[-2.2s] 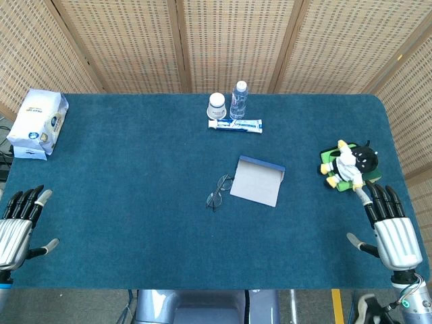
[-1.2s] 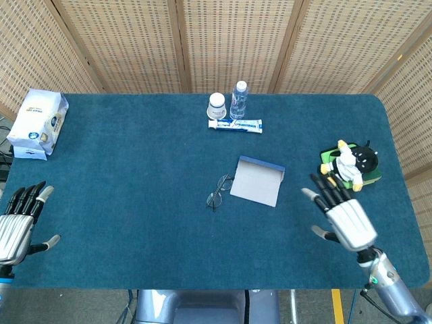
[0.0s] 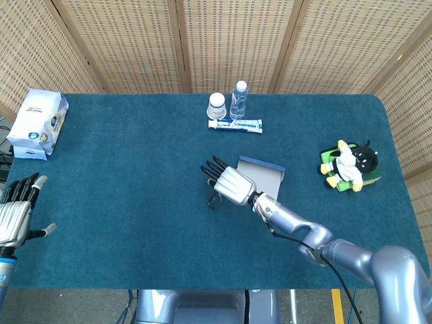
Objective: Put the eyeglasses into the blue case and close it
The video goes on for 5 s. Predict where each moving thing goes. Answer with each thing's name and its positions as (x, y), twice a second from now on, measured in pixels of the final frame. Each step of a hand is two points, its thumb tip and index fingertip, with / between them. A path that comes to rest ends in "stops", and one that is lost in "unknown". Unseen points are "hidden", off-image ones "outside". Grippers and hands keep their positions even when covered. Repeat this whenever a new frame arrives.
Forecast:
thin-framed eyeglasses: (220, 192) (220, 192) (222, 194) (222, 194) (220, 192) (229, 186) (243, 179) (245, 175) (249, 174) (253, 175) (260, 177)
right hand: (216, 193)/(209, 182) (215, 191)/(206, 180) (218, 191)/(211, 182) (220, 191)/(214, 184) (221, 189)/(215, 181) (232, 187)/(227, 175) (246, 186)/(243, 169) (246, 184)/(248, 168) (248, 183)/(251, 168) (253, 184)/(256, 168) (260, 184)/(262, 167)

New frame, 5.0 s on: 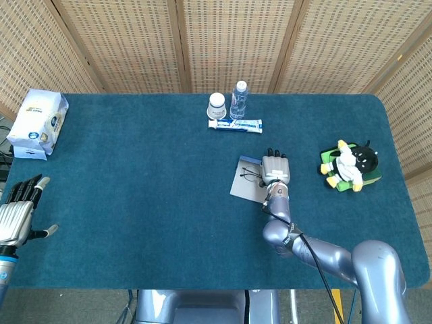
thin-framed eyeglasses: (260, 177) (256, 176) (256, 176) (256, 176) (256, 176) (256, 175) (256, 174) (257, 170) stops
blue glasses case: (258, 181) (258, 181) (258, 181) (258, 181) (258, 181) (258, 180) (258, 179) (259, 174) (259, 170) (259, 167) (260, 166)
right hand: (260, 184)/(262, 167) (257, 184)/(257, 161) (251, 188)/(249, 160) (247, 200)/(243, 170) (248, 205)/(244, 181) (251, 204)/(246, 181) (252, 201)/(248, 181) (254, 195)/(250, 176) (255, 189)/(253, 170) (255, 184)/(254, 165) (257, 182)/(256, 168)

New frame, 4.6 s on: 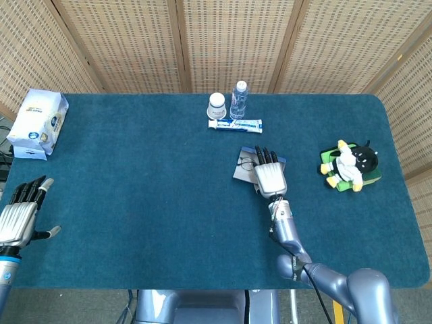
thin-framed eyeglasses: (257, 166) (258, 168) (260, 184) (264, 198) (267, 205) (263, 201) (261, 196) hidden hidden hidden hidden
blue glasses case: (259, 167) (261, 165) (264, 182) (267, 197) (269, 205) (266, 201) (263, 194) stops
right hand: (255, 184)/(254, 165) (257, 181)/(257, 168) (264, 196)/(262, 182) (271, 210)/(267, 195) (274, 217)/(268, 201) (270, 212)/(263, 197) (265, 203)/(258, 188) (263, 198)/(257, 182) (263, 200)/(250, 171) (266, 205)/(247, 169) (268, 207)/(248, 174)

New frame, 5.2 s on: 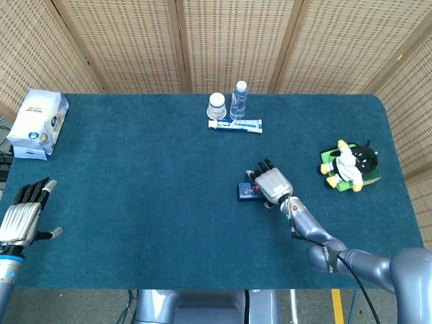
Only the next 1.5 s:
right hand: (265, 204)/(247, 172) (262, 198)/(252, 173) (263, 205)/(246, 170) (292, 207)/(285, 166)

